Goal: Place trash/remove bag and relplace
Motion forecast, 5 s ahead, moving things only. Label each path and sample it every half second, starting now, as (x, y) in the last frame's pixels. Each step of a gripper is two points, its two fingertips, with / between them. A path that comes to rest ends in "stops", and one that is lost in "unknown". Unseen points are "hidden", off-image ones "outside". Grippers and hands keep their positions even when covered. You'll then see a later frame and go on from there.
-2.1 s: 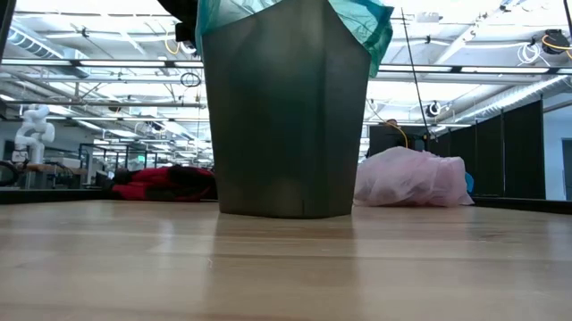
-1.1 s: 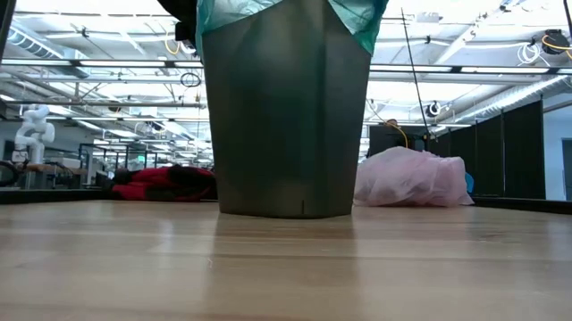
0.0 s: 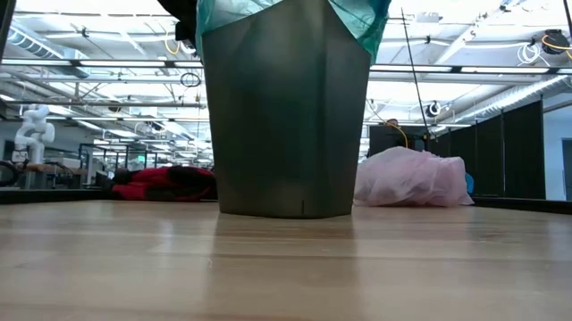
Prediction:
teal trash bag: (290, 48) (290, 53) (290, 58) (291, 58) (291, 56) (291, 56) (289, 58) stops
robot's left gripper: (253, 101)/(256, 92) (253, 101)/(256, 92) (253, 101)/(256, 92) (253, 101)/(256, 92) (253, 102)/(256, 93) (253, 102)/(256, 93) (252, 103)/(255, 94) (256, 97)/(256, 95) (259, 87)/(262, 76) (246, 47)/(248, 36) (222, 26)/(222, 25)
robot's right gripper: outside outside (332, 11)/(332, 11) (360, 20)/(360, 20) outside (350, 12)/(350, 12) (356, 36)/(356, 36) (351, 52)/(351, 52) stops

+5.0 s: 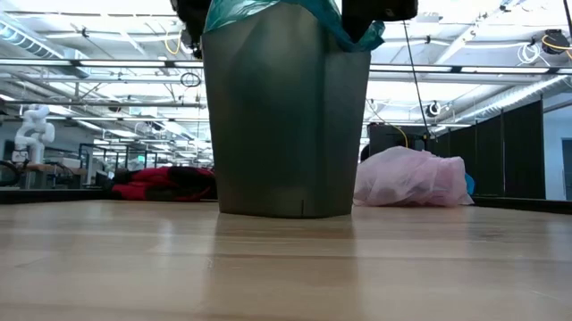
dark translucent trash bin: (286, 109) (286, 109) (286, 109) (296, 113) (310, 119) (313, 119) stops
teal trash bag: (289, 62) (285, 62) (283, 67) (290, 76) (302, 84) (303, 85) (304, 86) (305, 86) (304, 85) (304, 81) (305, 77)
robot's left gripper: (223, 29)/(223, 29) (202, 31)/(202, 30) (194, 50)/(194, 50) (217, 79)/(217, 79) (233, 90)/(233, 90) (240, 85)/(240, 85) (234, 64)/(234, 64) (253, 4)/(253, 4) outside outside (248, 12)/(248, 12)
robot's right gripper: (349, 50)/(349, 50) (348, 50)/(348, 50) (348, 50)/(348, 50) (345, 53)/(345, 53) (349, 46)/(349, 46) outside (329, 31)/(334, 37) (324, 55)/(334, 66) (333, 77)/(333, 78) (346, 99)/(346, 99) (353, 102)/(353, 102)

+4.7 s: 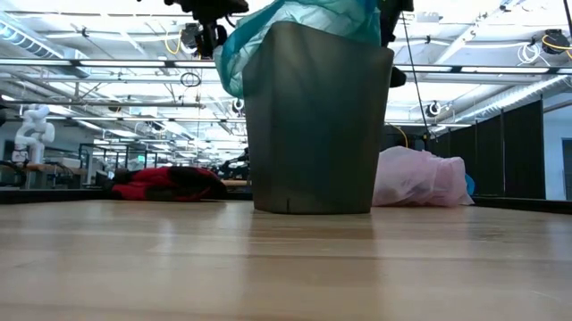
teal trash bag: (304, 78) (306, 76) (308, 75) (308, 75) (308, 76) (308, 83) (311, 88) (315, 91) (314, 94) stops
robot's left gripper: (250, 3)/(250, 3) (248, 15)/(248, 15) (248, 14)/(248, 14) outside (256, 17)/(256, 17) (255, 32)/(255, 32) (255, 34)/(255, 34) (256, 39)/(256, 39) (257, 41)/(257, 41) stops
robot's right gripper: (348, 102)/(348, 102) (362, 102)/(362, 102) (382, 78)/(389, 83) outside/(387, 15) (402, 5)/(393, 21) (380, 8)/(372, 21) (399, 35)/(398, 36) (396, 44)/(396, 44) (390, 63)/(390, 63) (400, 68)/(400, 68) (424, 26)/(429, 35)

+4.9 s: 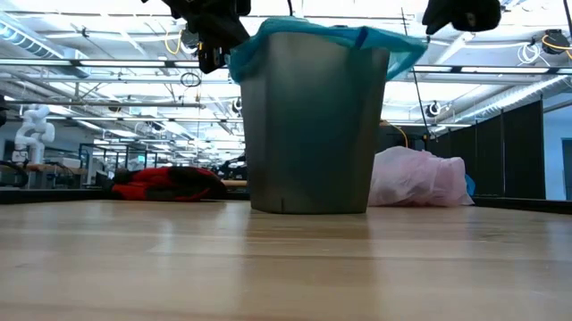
teal trash bag: (317, 95) (313, 97) (308, 98) stops
robot's left gripper: (256, 45)/(256, 45) (256, 45)/(256, 45) (255, 54)/(255, 54) (255, 63)/(255, 63) (245, 89)/(245, 89) (250, 14)/(250, 14) (236, 10)/(236, 10) (261, 0)/(261, 0) (268, 74)/(268, 74) (249, 22)/(249, 22) (228, 35)/(228, 35)
robot's right gripper: (425, 27)/(428, 34) (399, 49)/(405, 55) (379, 85)/(379, 85) (391, 82)/(391, 82) (393, 80)/(393, 80) (393, 80)/(393, 80) (396, 78)/(396, 78) (400, 77)/(400, 77) (406, 83)/(406, 83) stops

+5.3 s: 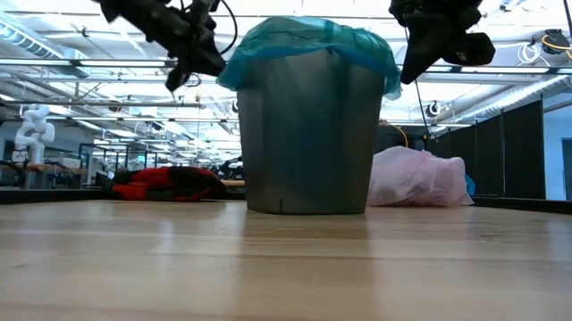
dark translucent trash bin: (308, 118) (313, 118) (315, 119) (308, 119) (307, 119) (307, 118) (307, 118) (305, 117) (292, 112) stops
teal trash bag: (307, 96) (307, 99) (309, 99) (303, 100) (302, 101) (302, 101) (303, 101) (302, 100) (287, 92) (286, 87) (288, 87)
robot's left gripper: (234, 73)/(234, 73) (234, 116)/(234, 116) (222, 70)/(222, 70) (226, 79)/(226, 79) (230, 105)/(230, 105) (238, 124)/(238, 124) (238, 123)/(238, 123) (238, 122)/(238, 122) (233, 127)/(233, 127) (235, 111)/(235, 111) (215, 50)/(215, 50)
robot's right gripper: (405, 82)/(405, 82) (405, 81)/(405, 81) (420, 59)/(420, 59) (380, 57)/(380, 57) (380, 110)/(380, 110) (394, 96)/(394, 96) (409, 69)/(409, 69) (347, 76)/(347, 76) (337, 114)/(337, 114) (352, 96)/(352, 96) (365, 91)/(365, 91)

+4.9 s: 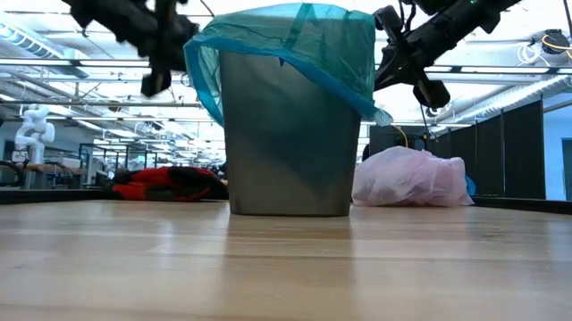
dark translucent trash bin: (293, 109) (299, 109) (303, 109) (302, 109) (300, 109) (298, 110) (296, 111) (297, 111) (299, 111) (305, 111) (313, 111)
teal trash bag: (287, 87) (293, 87) (298, 86) (301, 79) (299, 79) (296, 82) (293, 84) (294, 84) (296, 84) (302, 84) (310, 84)
robot's left gripper: (212, 77)/(212, 77) (224, 25)/(224, 25) (226, 85)/(226, 85) (231, 115)/(231, 115) (232, 115)/(232, 115) (232, 117)/(232, 117) (229, 122)/(229, 122) (229, 122)/(229, 122) (234, 117)/(234, 117) (237, 110)/(237, 110) (238, 109)/(238, 109)
robot's right gripper: (365, 91)/(365, 91) (363, 90)/(363, 90) (363, 93)/(363, 93) (375, 102)/(375, 102) (382, 38)/(382, 38) (364, 103)/(364, 103) (379, 101)/(379, 101) outside (290, 28)/(290, 28) (288, 81)/(288, 81) (296, 117)/(296, 117)

